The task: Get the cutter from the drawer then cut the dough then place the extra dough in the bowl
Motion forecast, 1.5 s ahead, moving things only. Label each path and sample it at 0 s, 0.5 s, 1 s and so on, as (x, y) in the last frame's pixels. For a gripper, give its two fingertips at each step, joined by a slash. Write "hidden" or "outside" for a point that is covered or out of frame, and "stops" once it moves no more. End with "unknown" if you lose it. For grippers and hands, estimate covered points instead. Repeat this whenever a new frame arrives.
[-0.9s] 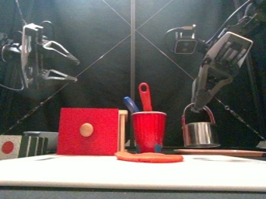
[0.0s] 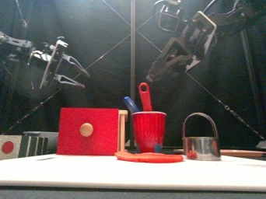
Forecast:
robot's left gripper: (80, 82)/(86, 68) (89, 97)/(91, 94) (104, 112)/(107, 110) (105, 117)/(108, 115)
robot's right gripper: (154, 64)/(150, 75) (109, 82)/(109, 83) (87, 109)/(88, 109) (86, 113)/(87, 113)

